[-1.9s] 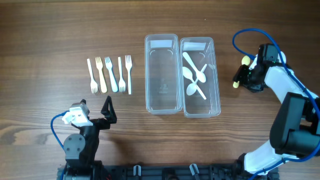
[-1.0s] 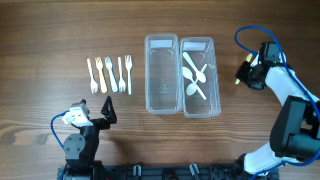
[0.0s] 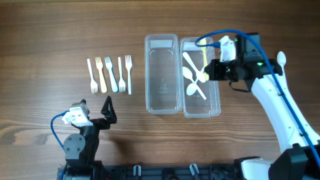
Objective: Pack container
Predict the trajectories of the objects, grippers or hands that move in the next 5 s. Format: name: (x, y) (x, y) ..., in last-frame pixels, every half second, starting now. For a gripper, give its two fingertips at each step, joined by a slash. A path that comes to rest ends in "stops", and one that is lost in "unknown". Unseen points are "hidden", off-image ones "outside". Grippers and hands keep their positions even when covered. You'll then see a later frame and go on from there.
yellow plastic spoon: (205, 58) (200, 76) (197, 87) stops
white plastic spoon: (283, 68) (283, 68) (283, 68) (283, 68) (283, 68) (283, 68) (273, 66) (252, 63) (243, 58) (226, 54) (208, 60)
robot's right gripper: (205, 70)/(206, 70) (197, 72)/(210, 72) (235, 55)/(256, 57) (277, 55)/(300, 61) (272, 63)/(296, 69) (273, 68)/(291, 74) (274, 67)/(274, 68) (248, 64)/(249, 64) (246, 59)/(246, 59) (219, 54)/(219, 54) (200, 65)/(200, 65)

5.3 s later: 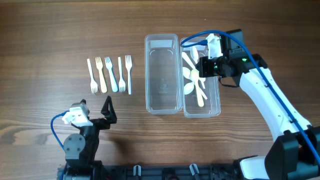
white plastic spoon: (198, 64) (187, 72) stops
robot's left gripper: (85, 100)/(109, 97) (85, 100)/(109, 97) (85, 100)/(109, 97) (85, 100)/(109, 97) (85, 97)/(109, 95) (83, 85)/(108, 81) (97, 67)/(117, 60) (107, 77)/(115, 74) (103, 70)/(112, 67) (105, 74)/(114, 71) (108, 72)/(111, 71)
robot's right gripper: (197, 66)/(197, 66) (191, 62)/(213, 61) (236, 50)/(260, 54) stops

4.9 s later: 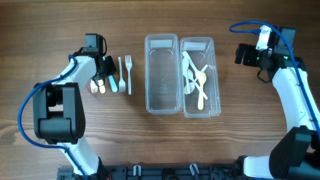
blue plastic fork: (110, 75) (109, 71) (121, 65) (147, 70) (156, 81) (154, 82) stops
robot's left gripper: (107, 73)/(112, 71) (110, 73)/(111, 72) (107, 55)/(108, 54) (157, 64)/(157, 64) (153, 65)/(170, 67) (101, 58)/(118, 55) (87, 69)/(99, 65) (97, 73)/(102, 71) (97, 71)/(103, 69) (97, 71)/(103, 69) (99, 73)/(102, 72)

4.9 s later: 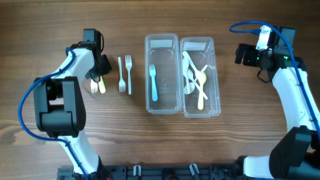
yellow plastic fork: (99, 75) (102, 67) (104, 60) (151, 55) (162, 76) (165, 78) stops
robot's left gripper: (98, 74)/(104, 72) (100, 73)/(101, 72) (102, 57)/(102, 57) (153, 51)/(154, 51) (159, 60)/(167, 61) (133, 58)/(141, 58) (116, 55)/(125, 53) (122, 68)/(130, 67) (123, 69)/(131, 68) (125, 70)/(132, 69) (127, 70)/(131, 69)

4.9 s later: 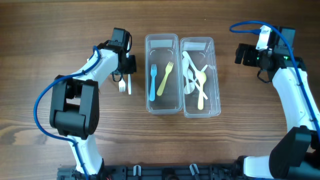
white plastic fork: (129, 73) (130, 73) (131, 71) (133, 50) (162, 54) (173, 75) stops
white plastic fork: (122, 76) (122, 76) (122, 76) (122, 76) (122, 76) (122, 76) (122, 76) (122, 76) (122, 76) (121, 76) (136, 69)
robot's left gripper: (127, 69)/(131, 69) (129, 71)/(134, 71) (132, 69)/(132, 69) (134, 48)/(134, 48) (163, 53)/(163, 53) (150, 52)/(158, 52) (114, 57)/(122, 55) (115, 73)/(124, 71) (117, 74)/(123, 73) (121, 75)/(121, 75) (119, 65)/(119, 65)

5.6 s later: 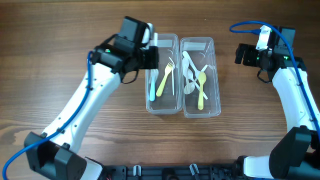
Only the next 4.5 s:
white plastic fork: (155, 60) (160, 80) stops
white plastic fork: hidden (93, 78) (93, 78) (93, 78) (93, 78) (94, 77) (95, 76) (97, 71) (117, 52) (154, 67)
robot's left gripper: (155, 58)/(155, 58) (156, 66)/(167, 67) (111, 67)/(122, 65) (72, 67)/(84, 61) (82, 75)/(95, 70) (88, 81)/(102, 77) (95, 79)/(97, 79) (97, 75)/(97, 75) (121, 53)/(121, 53) (162, 67)/(162, 67)

